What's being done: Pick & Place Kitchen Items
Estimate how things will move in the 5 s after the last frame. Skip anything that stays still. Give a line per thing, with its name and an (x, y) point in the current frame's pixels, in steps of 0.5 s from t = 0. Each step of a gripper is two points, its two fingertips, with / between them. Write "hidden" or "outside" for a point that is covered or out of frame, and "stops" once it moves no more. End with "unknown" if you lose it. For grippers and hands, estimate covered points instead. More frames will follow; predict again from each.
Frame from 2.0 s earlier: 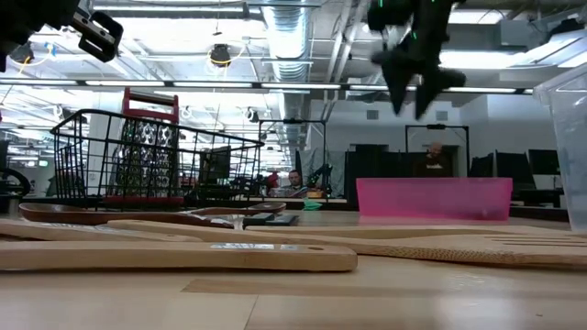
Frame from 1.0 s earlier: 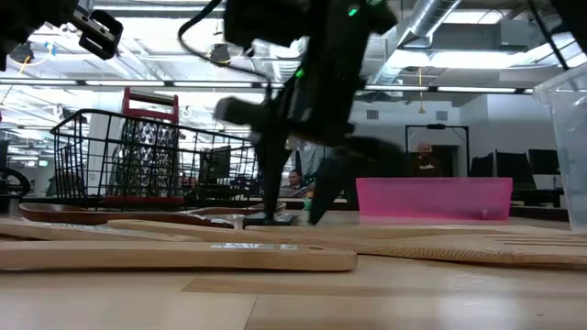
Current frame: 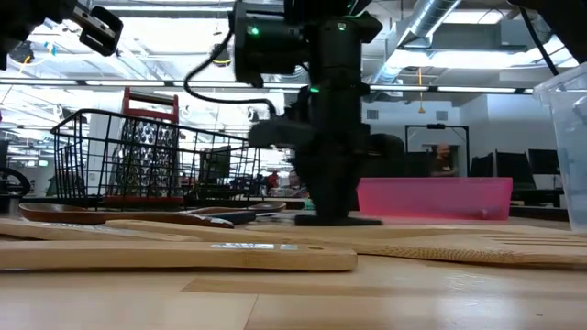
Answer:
small black-handled knife: (328, 220) (347, 149) (339, 67) hidden hidden hidden hidden hidden hidden hidden hidden
large black-handled knife: (244, 216) (227, 191) (227, 215) stops
robot's right gripper: (330, 228)/(339, 227) (340, 154)/(348, 155) (331, 70)/(338, 75) outside outside outside outside outside outside outside outside

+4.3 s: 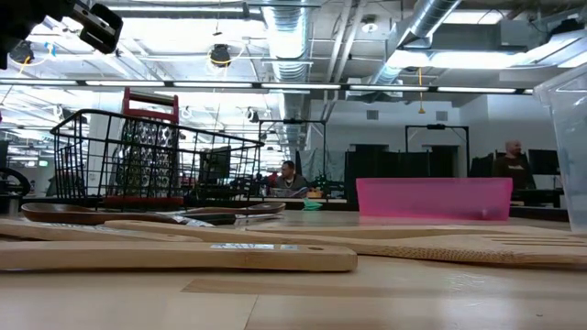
small black-handled knife: hidden hidden hidden (446, 69) (417, 91) hidden hidden hidden (345, 27) (402, 134) (431, 185)
robot's right gripper: outside outside outside (441, 54)/(445, 52) (413, 93)/(418, 97) outside outside outside (343, 29)/(347, 35) (419, 153)/(423, 152) (450, 193)/(453, 191)

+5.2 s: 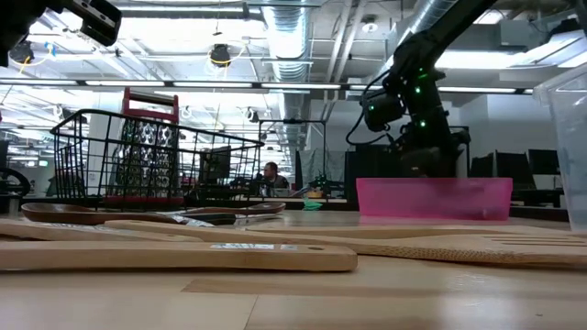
small black-handled knife: (437, 194) (438, 209) stops
large black-handled knife: (230, 218) (230, 218) (230, 218) (233, 218) (237, 219) (240, 219) (283, 220) (325, 220) (367, 221) (334, 171) (300, 122)
robot's right gripper: (448, 196)/(451, 194) (440, 191)/(448, 186) (357, 86)/(372, 96) (229, 59)/(246, 85) (169, 144)/(182, 156) (213, 213)/(222, 214) (349, 198)/(345, 197) (330, 191)/(323, 191) (318, 225)/(317, 220) (320, 231)/(321, 229) (283, 142)/(286, 144)

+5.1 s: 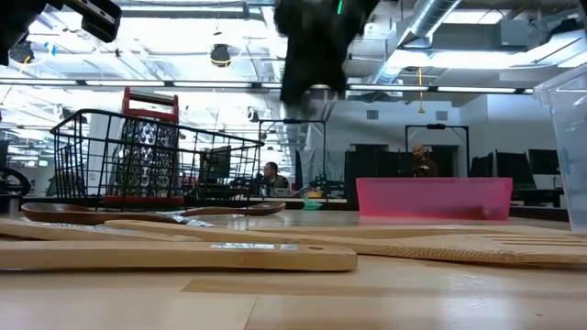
large black-handled knife: (293, 112) hidden hidden hidden hidden hidden (404, 9) hidden hidden hidden hidden
robot's right gripper: (281, 105)/(284, 109) outside outside outside outside outside (401, 15)/(397, 9) outside outside outside outside

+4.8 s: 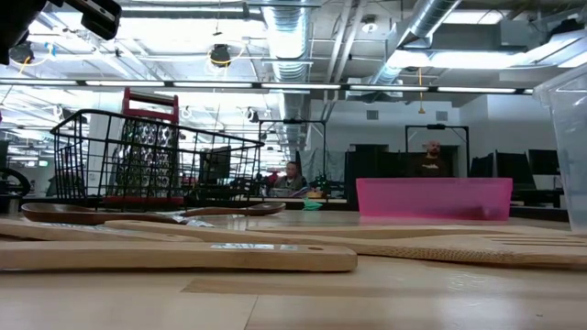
large black-handled knife: hidden hidden hidden (381, 44) (406, 114) (428, 182) (431, 205) stops
robot's right gripper: outside outside outside (367, 35)/(371, 36) (387, 121)/(390, 121) (394, 180)/(398, 180) (398, 194)/(403, 192) (382, 162)/(391, 165) (378, 38)/(387, 53) outside outside

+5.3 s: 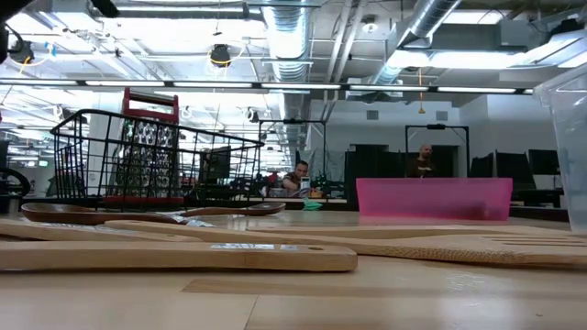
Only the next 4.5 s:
robot's right gripper: outside outside outside outside (284, 92)/(305, 110) (277, 177)/(296, 185) (265, 168)/(281, 175) (273, 177)/(273, 177) (265, 189)/(265, 189) (266, 191)/(266, 191)

